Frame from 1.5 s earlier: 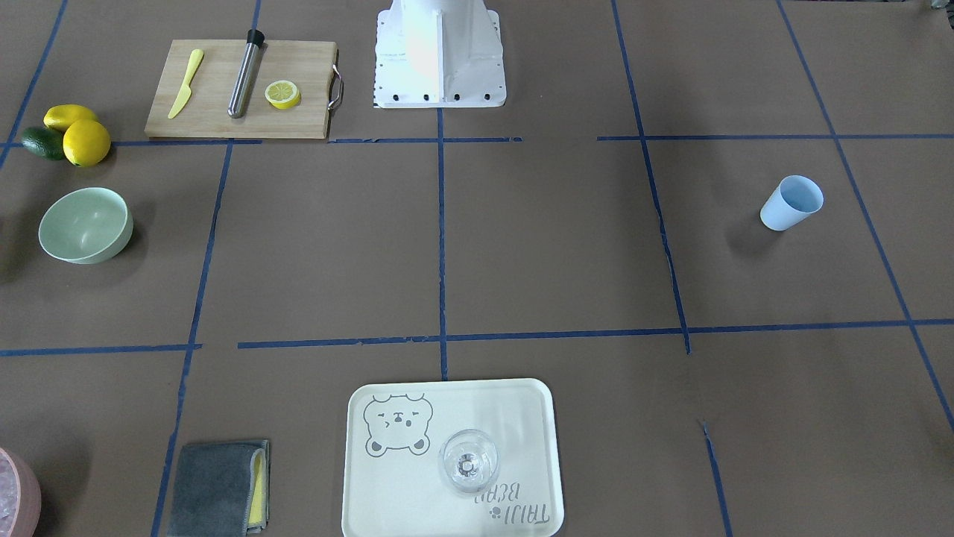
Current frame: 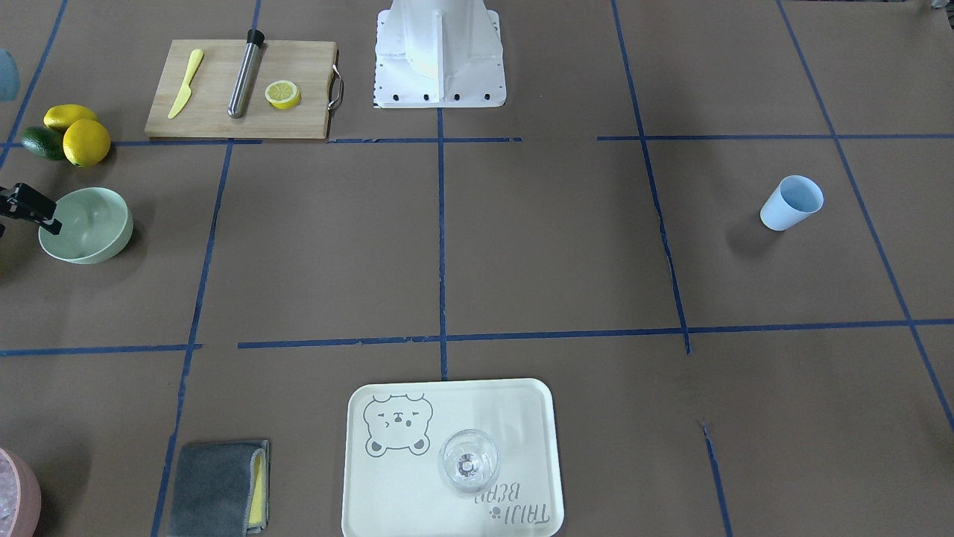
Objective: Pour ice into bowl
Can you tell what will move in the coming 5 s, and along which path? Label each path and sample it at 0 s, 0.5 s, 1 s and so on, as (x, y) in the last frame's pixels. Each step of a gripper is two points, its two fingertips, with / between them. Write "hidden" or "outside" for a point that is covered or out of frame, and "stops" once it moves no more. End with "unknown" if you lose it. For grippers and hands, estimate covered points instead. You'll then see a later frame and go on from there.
green bowl: (85, 225) (85, 225) (94, 218) (146, 214) (237, 213) (326, 213) (406, 218) (487, 223) (522, 227) stops
robot's left gripper: outside outside outside outside outside outside/(952, 154) outside/(916, 178) (929, 186)/(875, 169) (912, 178)/(862, 163) (889, 183)/(838, 171) (882, 174)/(832, 164)
robot's right gripper: (61, 232)/(9, 235) (82, 238)/(41, 240) (75, 236)/(68, 236) (97, 212)/(94, 213) (188, 214)/(186, 214) (325, 216)/(323, 216) (442, 196)/(439, 195) (488, 217)/(485, 216) (494, 226)/(491, 225) (510, 224)/(488, 219) (511, 219)/(464, 210)

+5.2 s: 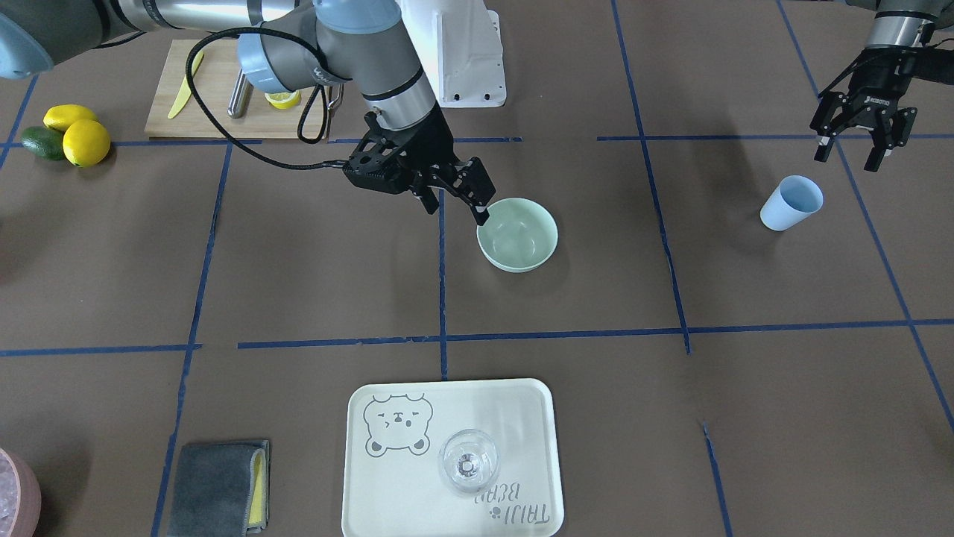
light blue cup: (792, 203) (792, 203) (792, 203) (792, 203) (792, 203) (793, 204) (794, 207) (795, 208) (796, 209) (769, 199) (742, 188)
robot's left gripper: (868, 171)/(821, 161) (840, 170)/(795, 164) (814, 172)/(768, 169) (812, 184)/(768, 184) (810, 195)/(766, 196) (816, 200)/(773, 202) (818, 207)/(774, 210) (824, 211)/(779, 215) (815, 219)/(773, 223) (823, 224)/(789, 229) (797, 208)/(754, 210)
robot's right gripper: (484, 221)/(438, 211) (471, 220)/(425, 212) (467, 223)/(420, 215) (463, 222)/(417, 214) (459, 224)/(412, 216) (454, 227)/(408, 218) (448, 229)/(402, 220) (443, 228)/(398, 219) (437, 229)/(392, 219) stops

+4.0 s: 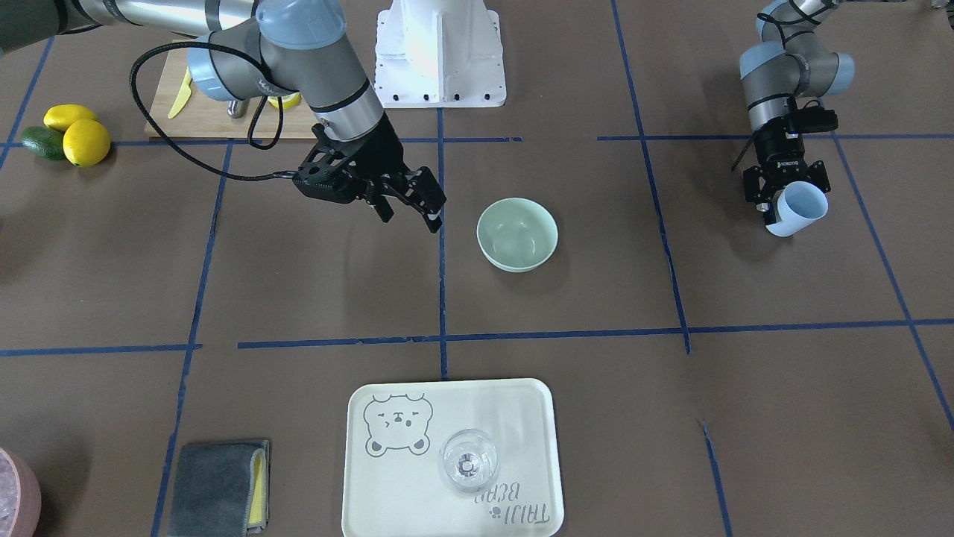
light blue cup: (796, 209) (769, 199) (742, 188) (705, 182) (637, 188) (571, 194) (569, 203) (568, 211) (571, 217) (587, 216) (615, 213)
robot's left gripper: (815, 219)/(773, 223) (823, 224)/(789, 229) (796, 208)/(754, 210) (706, 194)/(663, 199) (624, 202)/(592, 206) (578, 208)/(562, 215) (570, 218)/(570, 226) (558, 227)/(572, 232) (560, 229)/(577, 233) (578, 223)/(579, 229) (632, 229)/(603, 230)
robot's right gripper: (437, 229)/(392, 219) (436, 229)/(391, 219) (429, 228)/(384, 219) (380, 230)/(335, 221) (366, 236)/(321, 225) stops

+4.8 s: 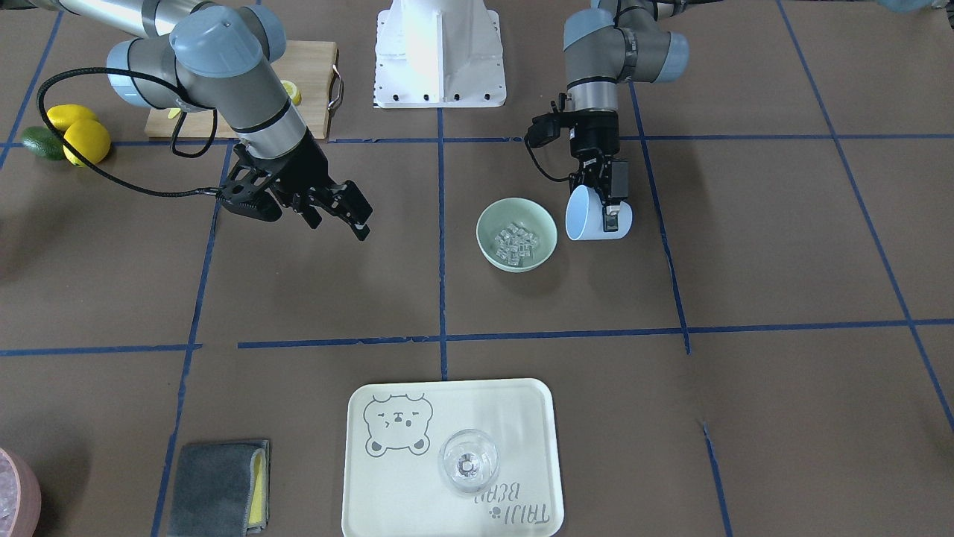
light blue cup: (598, 215) (648, 209) (699, 203) (732, 207) (760, 214) (787, 221) stops
robot's left gripper: (612, 230)/(593, 232) (667, 223)/(629, 225) (729, 218)/(690, 222) (802, 219)/(766, 220) (815, 227)/(780, 230) (805, 238)/(770, 241) (812, 237)/(771, 241) (810, 219)/(762, 220) (801, 191)/(752, 183) (817, 174)/(769, 161) (849, 175)/(800, 157)
robot's right gripper: (364, 236)/(320, 225) (363, 238)/(319, 227) (363, 240)/(318, 229) (366, 238)/(322, 227) (373, 233)/(329, 224) (377, 230)/(333, 221) (378, 229)/(334, 220) (384, 226)/(341, 216) (396, 219)/(353, 210) (432, 217)/(388, 209) (488, 233)/(443, 224)

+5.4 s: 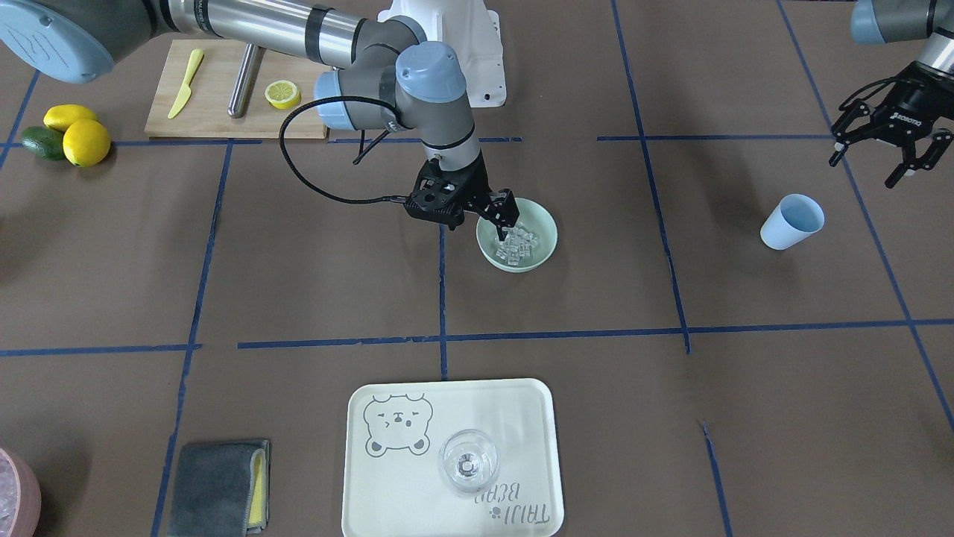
green bowl: (517, 234) (488, 226) (459, 218) (430, 209) (299, 213) (166, 217) (145, 226) (125, 235) stops
ice cubes: (514, 245) (487, 236) (460, 228) (433, 220) (309, 222) (184, 225) (163, 234) (142, 242) stops
robot's left gripper: (886, 185)/(834, 165) (909, 190)/(857, 170) (949, 198)/(895, 184) outside outside outside stops
robot's right gripper: (502, 236)/(457, 227) (485, 236)/(471, 234) (482, 228)/(478, 227) (406, 213)/(403, 213) (243, 210)/(240, 210) (145, 223)/(142, 223) (99, 236)/(96, 236) (100, 242)/(97, 242) (114, 240)/(99, 241) (95, 234)/(54, 236) (7, 226)/outside

